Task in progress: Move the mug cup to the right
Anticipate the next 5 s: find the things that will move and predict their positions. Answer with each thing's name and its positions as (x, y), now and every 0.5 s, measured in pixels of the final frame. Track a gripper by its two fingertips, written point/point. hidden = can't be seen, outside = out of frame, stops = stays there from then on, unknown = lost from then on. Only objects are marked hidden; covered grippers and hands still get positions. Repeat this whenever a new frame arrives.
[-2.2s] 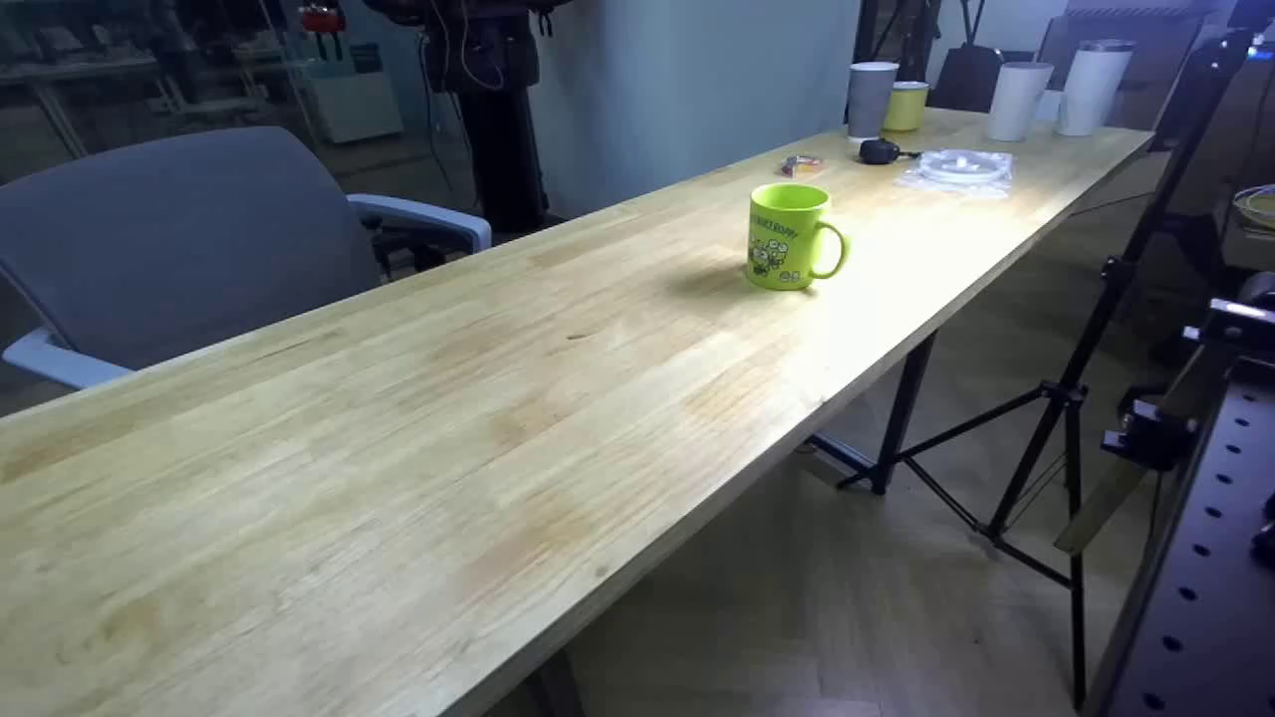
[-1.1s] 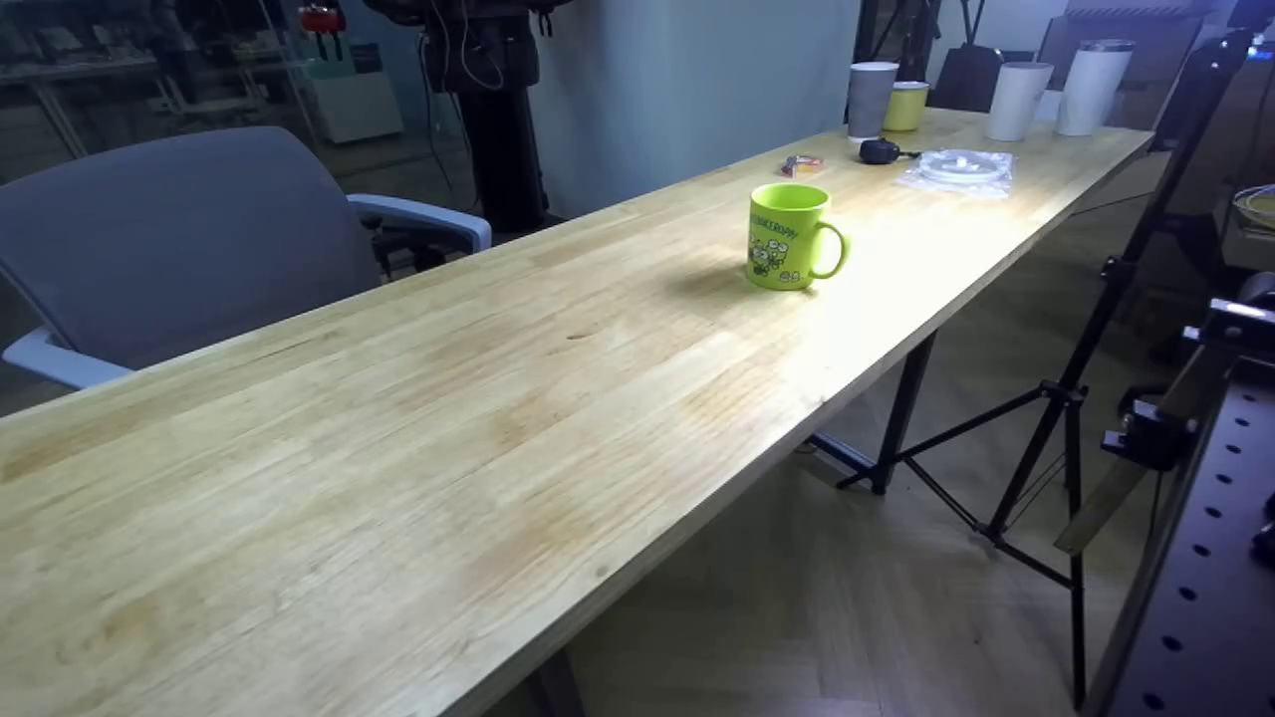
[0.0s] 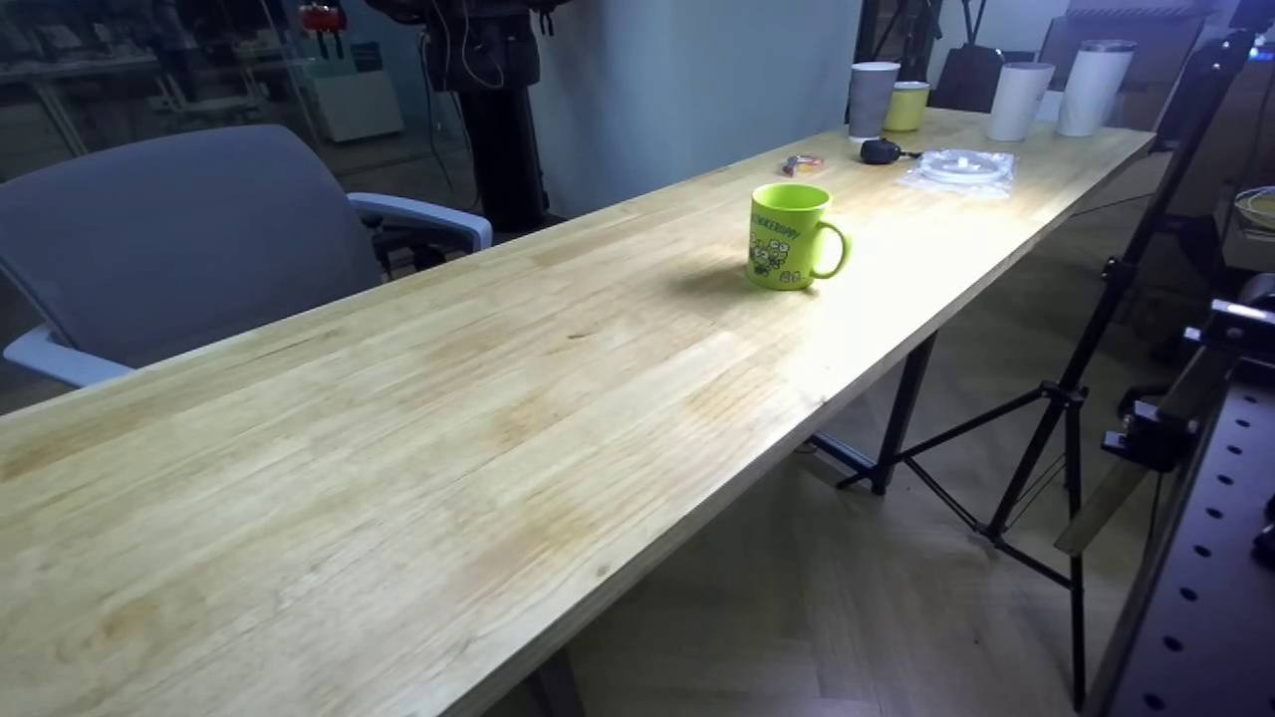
gripper: outside outside outside outside outside outside outside outside outside/(854, 2) outside/(853, 1) (921, 1)/(848, 12)

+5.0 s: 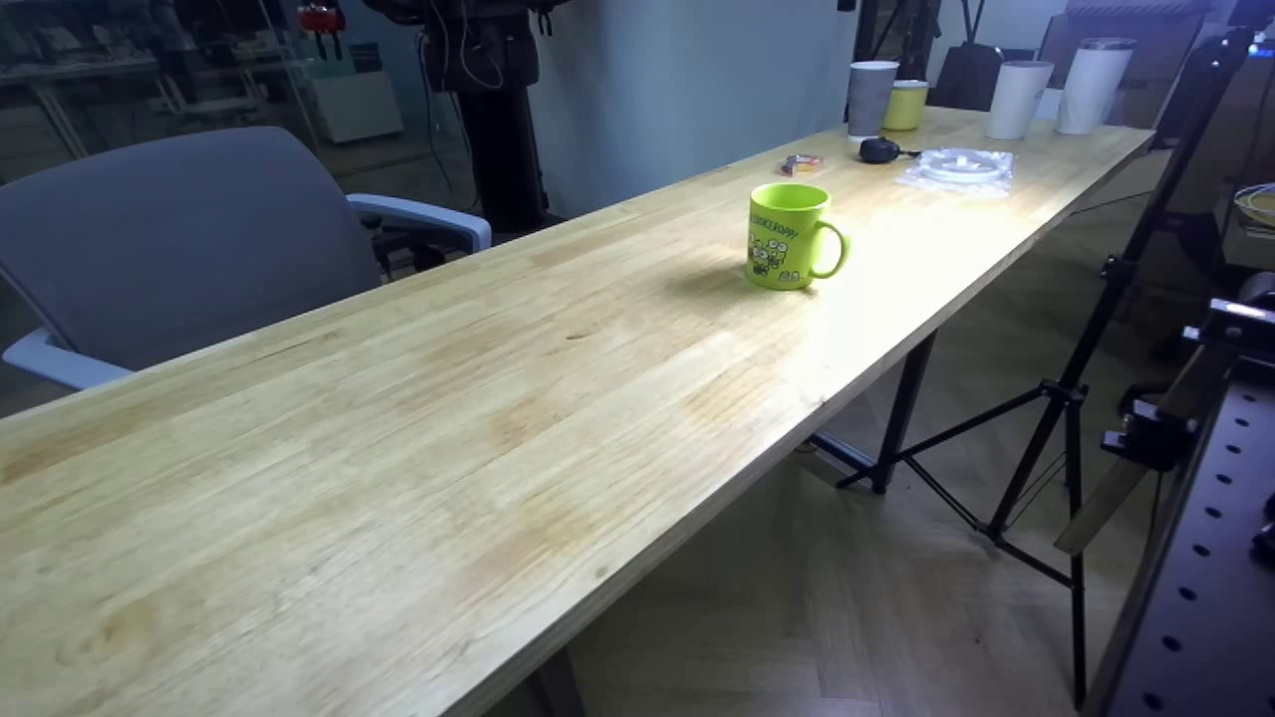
gripper: (921, 1)/(848, 12) (909, 47)/(840, 60) (902, 77)/(836, 93) (889, 92)/(826, 111) (868, 106)/(806, 127) (856, 125)/(795, 145) (865, 137)/(802, 156) (869, 152)/(808, 170) (876, 171)/(816, 188) stops

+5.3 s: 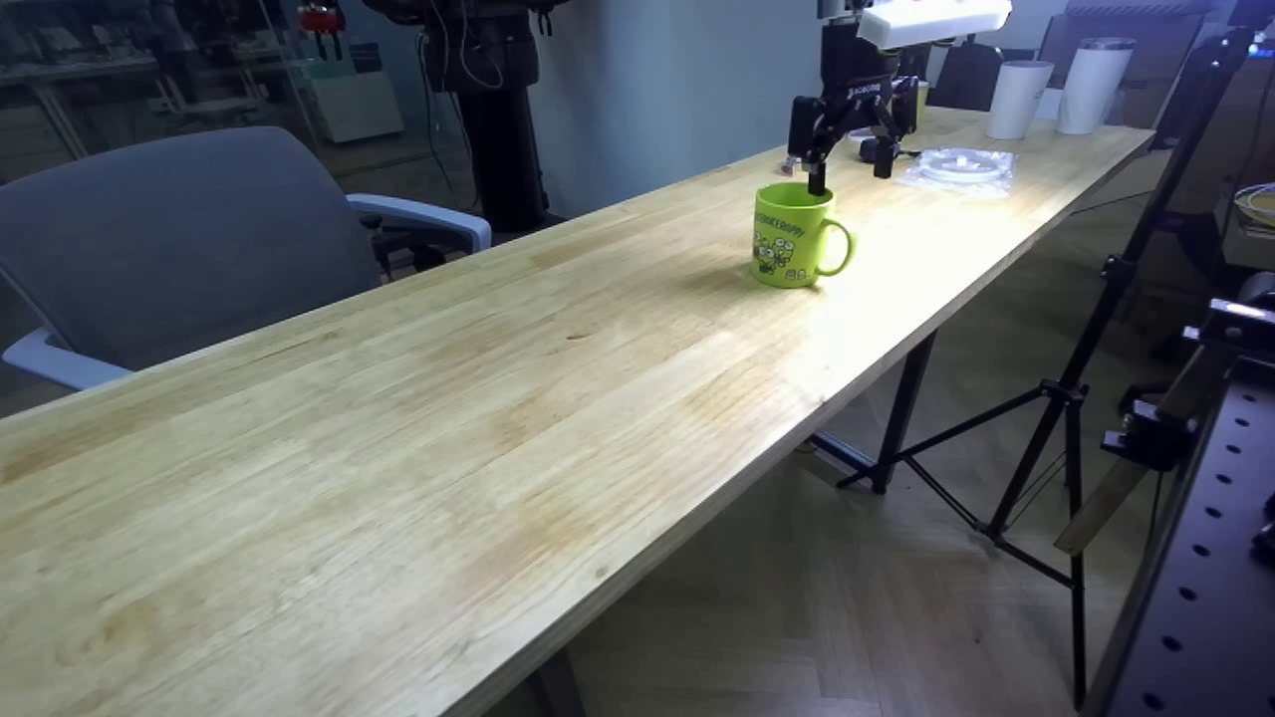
green cartoon mug: (797, 235) (797, 235) (797, 235) (798, 235) (808, 235) (819, 233) (817, 219) (812, 187) (792, 176) (751, 192) (700, 228)
gripper: (880, 176)/(821, 194) (880, 176)/(821, 194) (880, 177)/(821, 194) (876, 198)/(822, 214) (852, 223)/(829, 231) (847, 230)/(841, 232) (844, 220)/(838, 222) (839, 183)/(833, 185) (823, 172)/(817, 174) (779, 189)/(773, 191) (726, 221)/(720, 223)

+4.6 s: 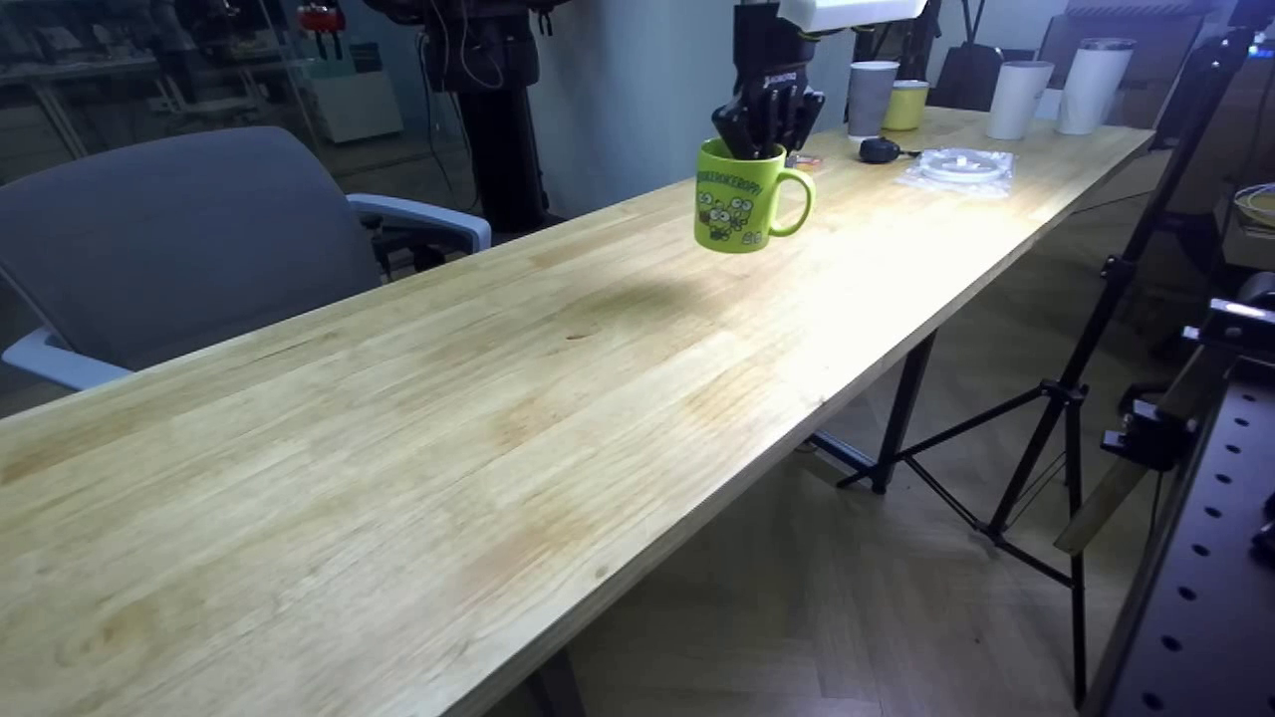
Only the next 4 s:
green cartoon mug: (743, 195) (689, 236) (672, 281) (683, 308) (693, 315) (700, 318) (707, 321) (714, 321) (721, 317)
gripper: (769, 195)/(763, 197) (717, 227)/(712, 230) (695, 271)/(690, 274) (709, 293)/(704, 297) (718, 301)/(713, 305) (729, 304)/(721, 313) (755, 274)/(725, 306) (760, 224)/(716, 265) (780, 149)/(730, 184)

